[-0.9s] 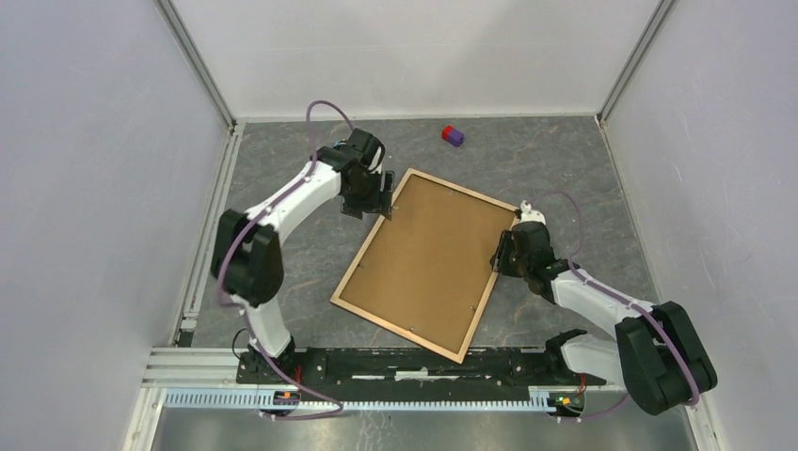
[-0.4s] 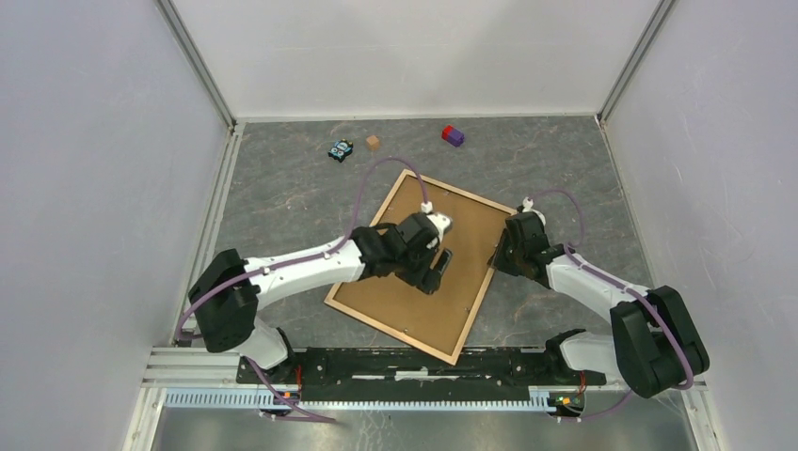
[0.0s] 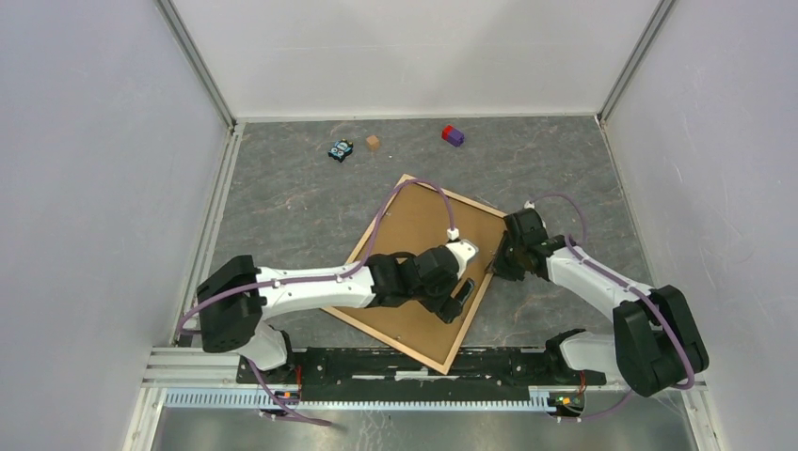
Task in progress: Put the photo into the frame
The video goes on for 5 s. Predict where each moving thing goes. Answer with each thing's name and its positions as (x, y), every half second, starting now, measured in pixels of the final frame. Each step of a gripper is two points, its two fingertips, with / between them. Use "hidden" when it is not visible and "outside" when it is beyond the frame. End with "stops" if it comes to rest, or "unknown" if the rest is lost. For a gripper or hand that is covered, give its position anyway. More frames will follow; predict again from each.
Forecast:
picture frame: (414, 272) (407, 272) (407, 267) (427, 249) (448, 233) (455, 218) (462, 203) (501, 199) (547, 213) (557, 222) (553, 228)
robot's left gripper: (438, 291)/(460, 310) (455, 304)/(475, 332) (448, 296)/(455, 311) (445, 287)/(449, 295) (469, 257)/(473, 264) (449, 187)/(456, 192) (436, 164)/(443, 165) (456, 183)/(460, 180) (501, 217)/(504, 214) (490, 246)/(502, 237) (451, 219)/(478, 215)
robot's right gripper: (488, 270)/(493, 273) (482, 269)/(486, 272) (476, 265)/(480, 268) (466, 237)/(491, 253) (547, 155)/(585, 172) (614, 166)/(652, 192) (599, 173)/(638, 197) (596, 176)/(634, 200) (597, 181)/(636, 204) (594, 189)/(633, 211) (583, 190)/(625, 208)

